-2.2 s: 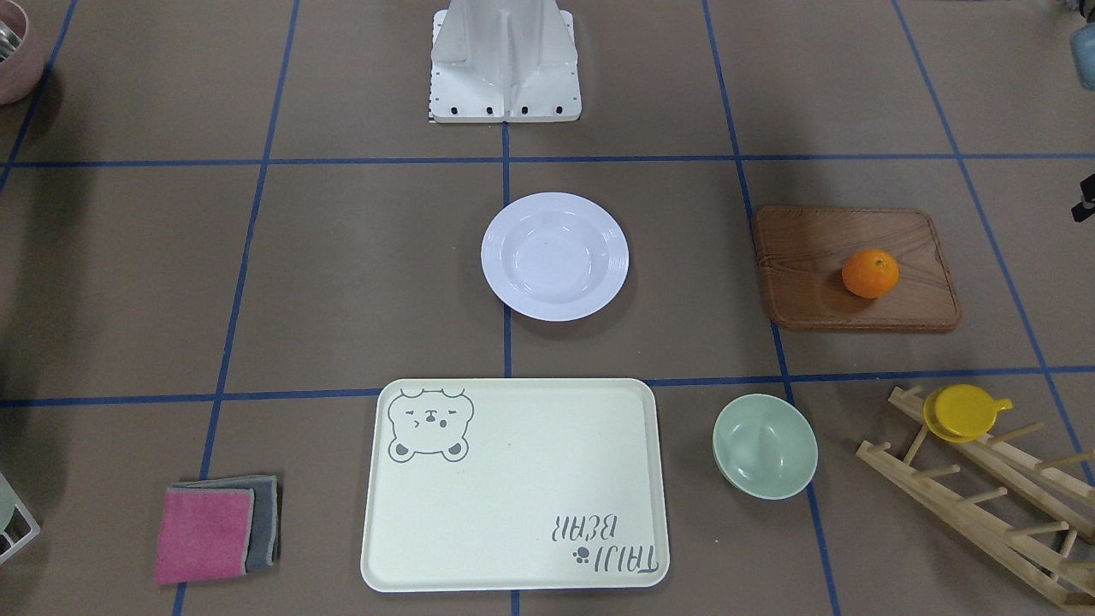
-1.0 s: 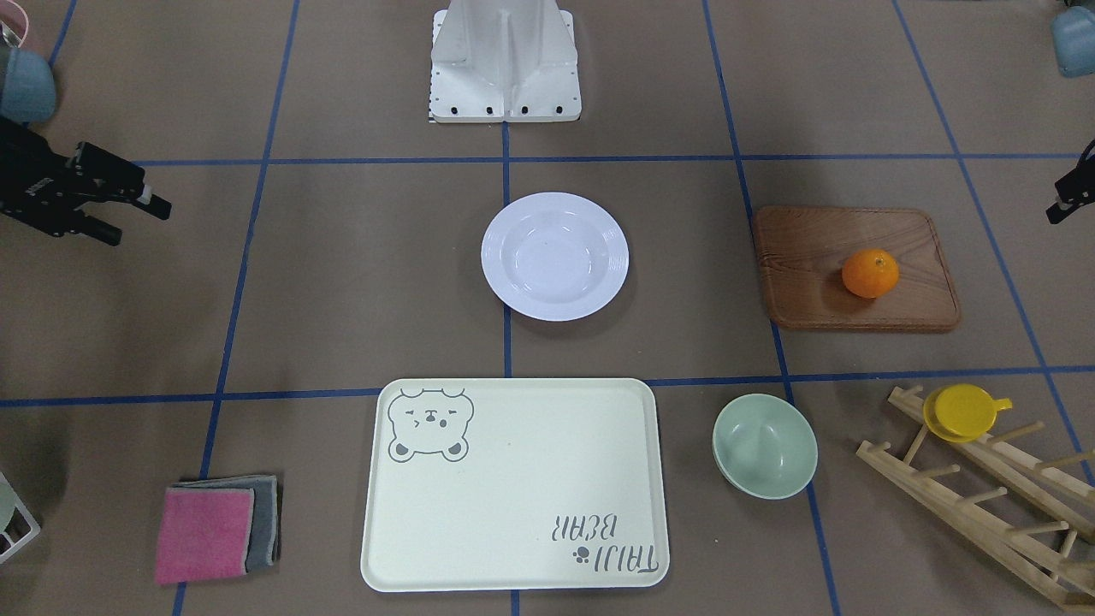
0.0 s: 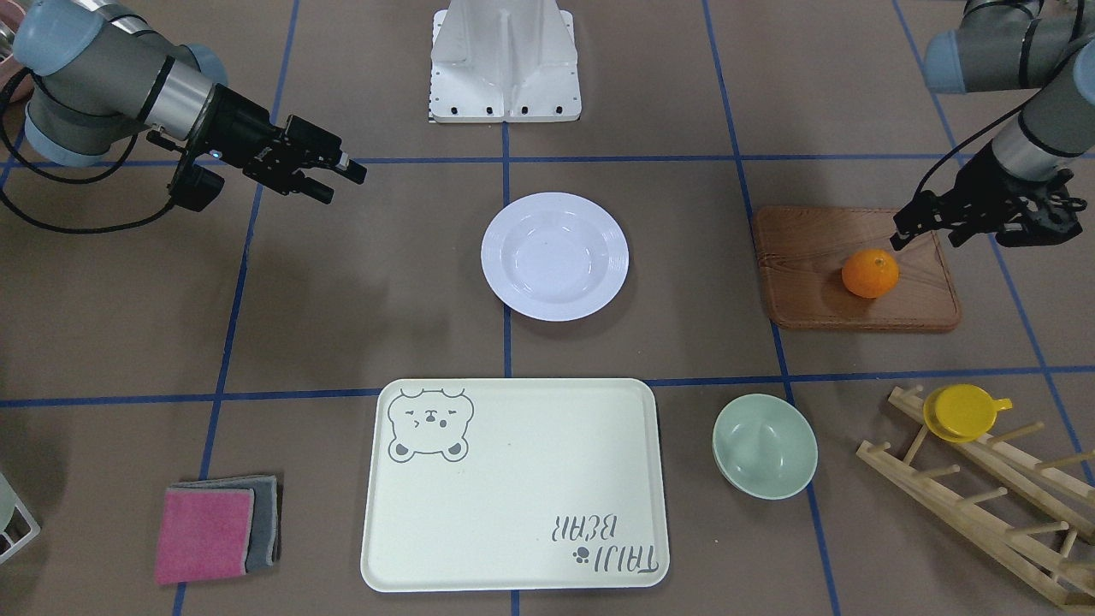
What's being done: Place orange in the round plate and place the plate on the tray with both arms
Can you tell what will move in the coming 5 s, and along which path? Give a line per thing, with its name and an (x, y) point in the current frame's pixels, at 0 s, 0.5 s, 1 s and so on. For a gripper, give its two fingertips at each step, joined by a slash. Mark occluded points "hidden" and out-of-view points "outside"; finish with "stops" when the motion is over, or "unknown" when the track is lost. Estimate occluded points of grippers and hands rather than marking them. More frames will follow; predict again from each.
orange: (869, 274) (869, 274) (868, 274) (862, 273) (857, 272) (791, 273) (715, 272) (660, 268) (605, 263) (584, 262) (584, 262)
robot's left gripper: (952, 242)/(897, 244) (905, 250)/(851, 254) (902, 257)/(850, 263) (898, 274)/(847, 279) (883, 278)/(841, 282) (825, 278)/(784, 285) (697, 261)/(653, 271) (635, 247)/(592, 256) (612, 256)/(569, 264) stops
robot's right gripper: (363, 177)/(332, 198) (382, 174)/(352, 195) (398, 170)/(368, 191) (400, 166)/(371, 190) (402, 170)/(373, 192) (446, 174)/(418, 197) (480, 199)/(450, 219) (490, 220)/(459, 238) (497, 222)/(465, 240) (510, 222)/(478, 239) (519, 224)/(487, 242)

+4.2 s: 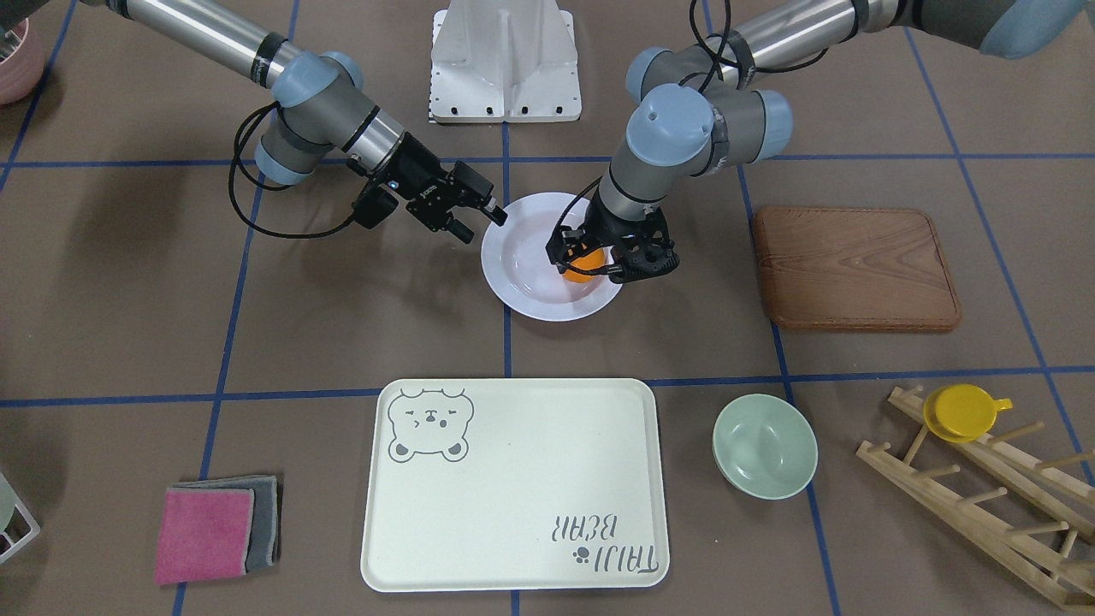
orange: (583, 262) (584, 262) (585, 262) (586, 262) (595, 265) (604, 268) (552, 428) (535, 458) (522, 473) (513, 477) (507, 473)
white round plate: (554, 257) (558, 257) (561, 257) (565, 257) (573, 258) (580, 260) (538, 403) (525, 431) (515, 447) stops
robot's left gripper: (613, 258)/(567, 266) (616, 255)/(564, 264) (625, 255)/(571, 264) (698, 257)/(642, 260) (766, 248)/(705, 246) (841, 256)/(777, 249) (873, 268)/(807, 260) stops
robot's right gripper: (502, 221)/(470, 239) (513, 222)/(481, 240) (523, 226)/(492, 242) (522, 230)/(508, 239) (518, 233)/(517, 233) (516, 257)/(515, 258) (483, 361)/(483, 362) (475, 389)/(475, 389) (482, 393)/(475, 391) (485, 341)/(447, 339) (447, 281)/(389, 284)

